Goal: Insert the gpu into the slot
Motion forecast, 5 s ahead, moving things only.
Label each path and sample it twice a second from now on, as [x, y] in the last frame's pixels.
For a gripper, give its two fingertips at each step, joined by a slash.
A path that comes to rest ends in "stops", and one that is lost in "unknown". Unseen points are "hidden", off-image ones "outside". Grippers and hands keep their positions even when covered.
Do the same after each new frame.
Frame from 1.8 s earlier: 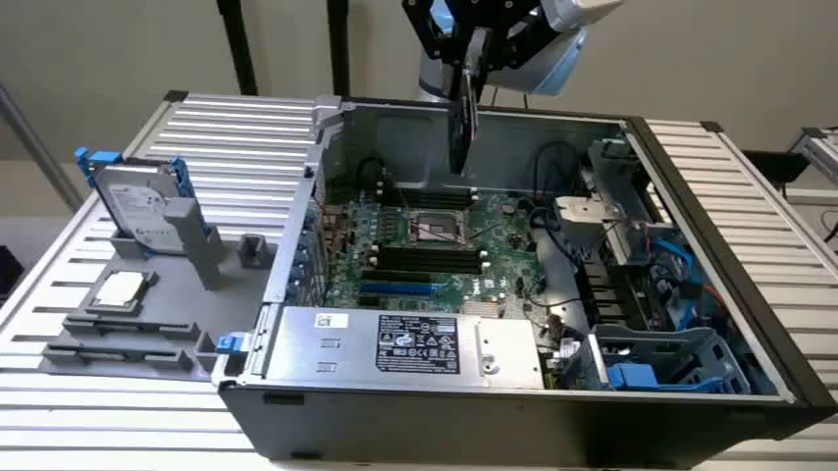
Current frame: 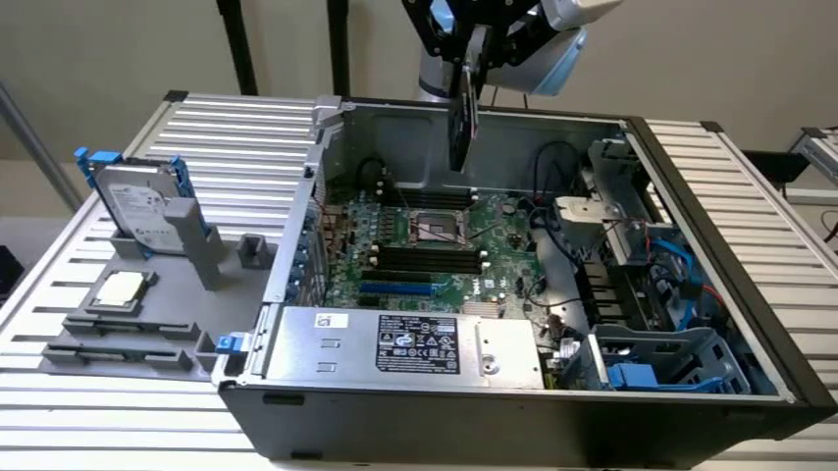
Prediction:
graphics card: [462, 114] [463, 120] [463, 127] [463, 135] [462, 144] [461, 153] [461, 158] stops
gripper: [469, 90]/[452, 88] [468, 96]/[452, 94] [469, 104]/[452, 102] [469, 112]/[452, 111] [468, 121]/[451, 120] [467, 129]/[451, 127] [467, 135]/[450, 134] [467, 138]/[451, 136] stops

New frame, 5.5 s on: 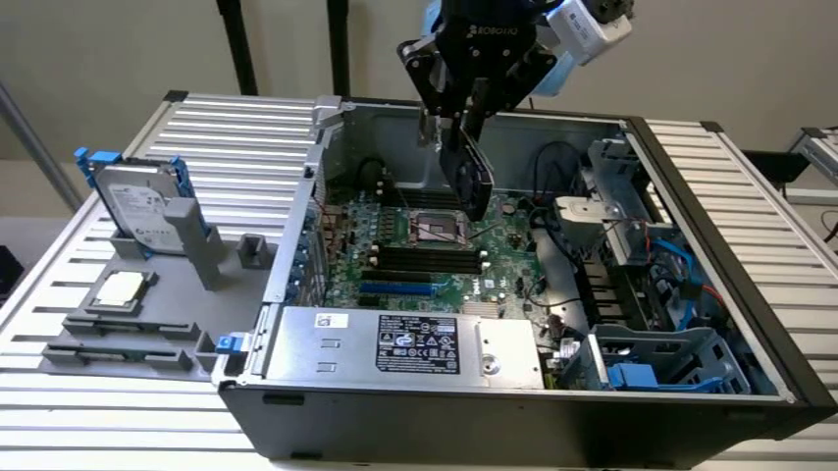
graphics card: [460, 161] [458, 161] [457, 161] [456, 161] [454, 162] [453, 163] [452, 165] [451, 166] [450, 168] [449, 172] [448, 176]
gripper: [464, 142]/[448, 143] [463, 143]/[448, 145] [461, 144]/[448, 148] [460, 146]/[447, 150] [460, 147]/[448, 152] [459, 149]/[448, 155] [458, 151]/[448, 157] [457, 153]/[449, 160] [456, 155]/[449, 163] [455, 158]/[450, 166] [455, 161]/[450, 170]

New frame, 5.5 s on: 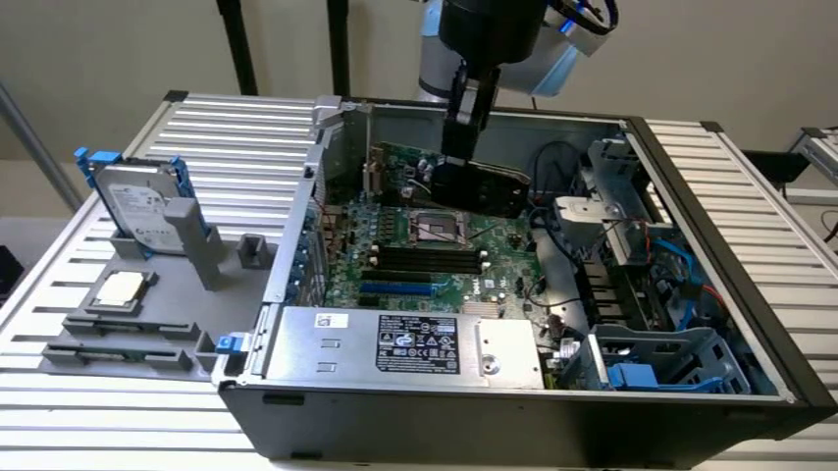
graphics card: [446, 179] [446, 184] [444, 190] [440, 196] [433, 205] [427, 213] [423, 220] [416, 226] [411, 233] stops
gripper: [454, 166]/[451, 175] [453, 171]/[452, 180] [452, 176]/[452, 186] [448, 182]/[449, 192] [439, 190]/[440, 200] [432, 199]/[433, 210] [430, 206]/[430, 216] [424, 213]/[424, 223] [418, 219]/[418, 230] stops

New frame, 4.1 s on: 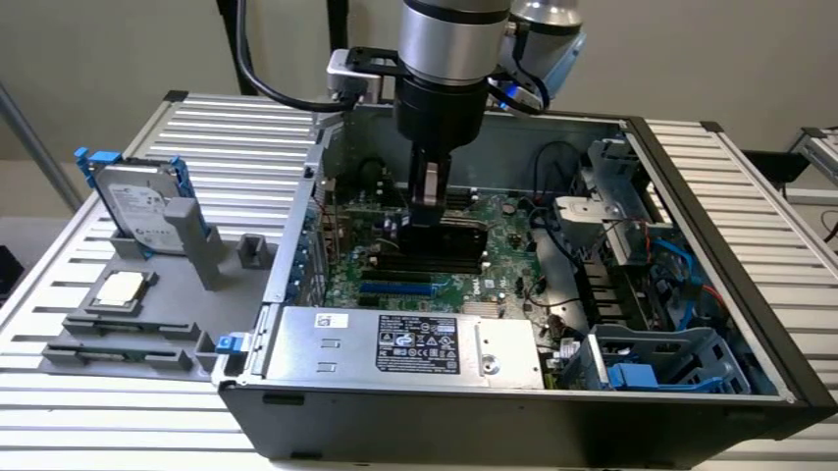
graphics card: [410, 234] [410, 235] [410, 236] [410, 237] [409, 242] [408, 247] [407, 251] [404, 253] [402, 256] stops
gripper: [418, 220]/[418, 231] [418, 221]/[418, 232] [418, 221]/[418, 232] [417, 222]/[417, 233] [416, 228]/[416, 239] [416, 235]/[416, 245] [416, 239]/[415, 250] [414, 241]/[414, 252] [412, 243]/[411, 253] [409, 244]/[408, 255] [407, 247]/[406, 258]

